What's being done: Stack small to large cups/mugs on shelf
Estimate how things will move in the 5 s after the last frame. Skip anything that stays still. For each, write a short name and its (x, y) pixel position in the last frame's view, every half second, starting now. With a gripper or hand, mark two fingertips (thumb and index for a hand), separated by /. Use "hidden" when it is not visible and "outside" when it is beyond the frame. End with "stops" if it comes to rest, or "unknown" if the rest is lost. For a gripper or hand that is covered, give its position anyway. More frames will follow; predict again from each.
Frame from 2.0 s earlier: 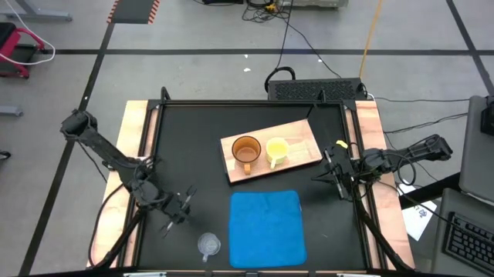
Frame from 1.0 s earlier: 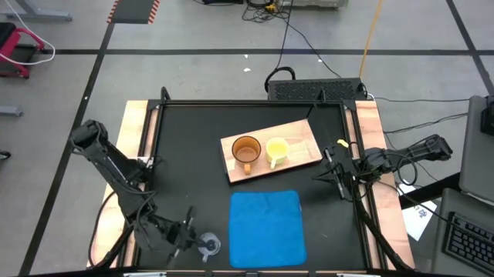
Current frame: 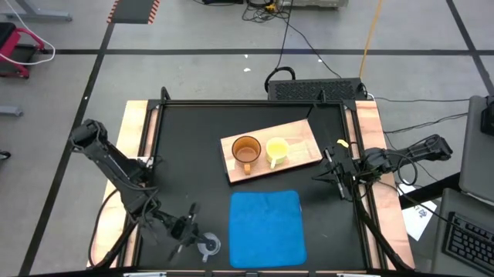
left gripper: (212, 244)/(212, 244) (210, 242)/(210, 242) (200, 235)/(204, 231) (196, 236)/(204, 228) (196, 237)/(207, 228) (199, 239)/(210, 229) (202, 241)/(214, 230) (203, 242)/(215, 231) stops

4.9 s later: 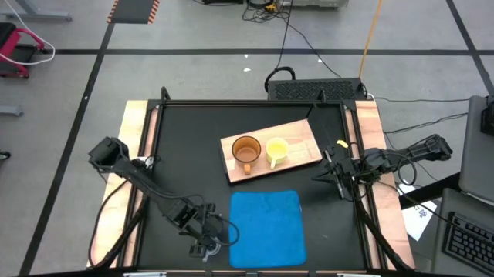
small clear plastic cup: (209, 245) (209, 245) (209, 245) (209, 245) (209, 245) (209, 245) (208, 237) (208, 229) (210, 220) (219, 214) (235, 214)
left gripper: (205, 245)/(216, 233) (205, 245)/(216, 233) (206, 244)/(215, 234) (207, 243)/(214, 235) (208, 242)/(213, 236) (208, 241)/(211, 237) (207, 233)/(210, 229) (206, 225)/(209, 221) (209, 216)/(212, 212) (218, 210)/(221, 206) (233, 209)/(236, 205)

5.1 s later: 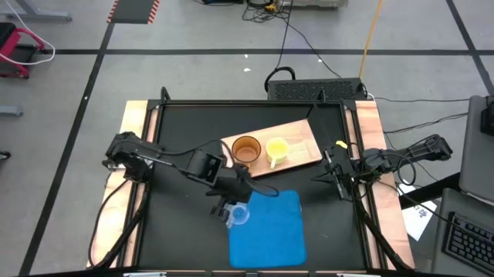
small clear plastic cup: (239, 214) (256, 209) (274, 205) (269, 207) (264, 209) (260, 209) stops
left gripper: (236, 209)/(239, 205) (254, 204)/(256, 200) (272, 199)/(274, 195) (268, 202)/(270, 198) (263, 204)/(266, 200) (260, 204)/(262, 201) (258, 206)/(260, 202) (257, 207)/(261, 201) (257, 209)/(263, 199) (255, 209)/(263, 195) (250, 199)/(257, 184)

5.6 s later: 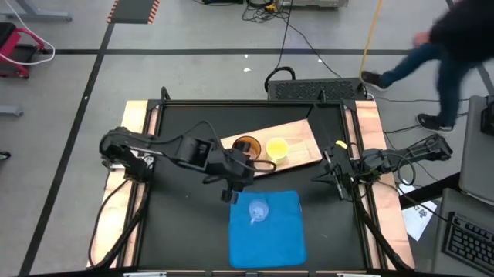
left gripper: (245, 188)/(250, 172) (240, 190)/(248, 175) (233, 189)/(240, 173) (218, 180)/(223, 168) (215, 164)/(215, 162) (210, 164)/(210, 163) (206, 162)/(206, 162) (204, 159)/(204, 159) (204, 162)/(204, 162) stops
hand of person in dark top: (414, 39)/(415, 45) (345, 26)/(348, 32) outside (219, 10)/(224, 14) outside outside outside outside outside outside outside

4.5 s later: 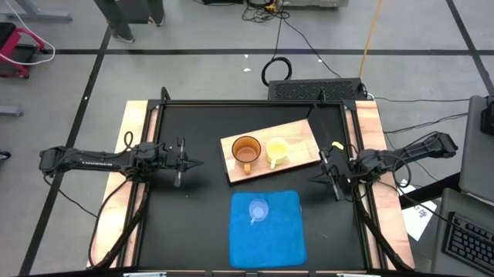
right gripper: (308, 181)/(308, 181) (306, 184)/(306, 184) (300, 185)/(299, 183) (288, 192)/(285, 182) (283, 197)/(278, 185) (277, 203)/(271, 188) (272, 207)/(265, 191) (269, 207)/(263, 191) (268, 207)/(262, 191) (266, 205)/(262, 190) (263, 207)/(257, 192)
hand of person in light blue shirt: outside outside outside outside outside outside outside outside (48, 106)/(57, 110) (26, 188)/(38, 189) (39, 216)/(51, 212)

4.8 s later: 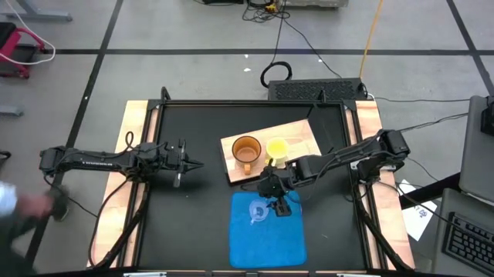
small clear plastic cup: (259, 210) (259, 210) (259, 210) (259, 210) (259, 210) (259, 210) (259, 215) (266, 216) (274, 213) (283, 209) (290, 204)
right gripper: (265, 207)/(259, 192) (259, 207)/(255, 192) (259, 208)/(255, 193) (259, 208)/(255, 194) (259, 210)/(255, 197) (259, 208)/(257, 202) (259, 208)/(257, 203) (264, 205)/(262, 202) (272, 204)/(271, 200) (281, 202)/(279, 198) (287, 198)/(285, 194)

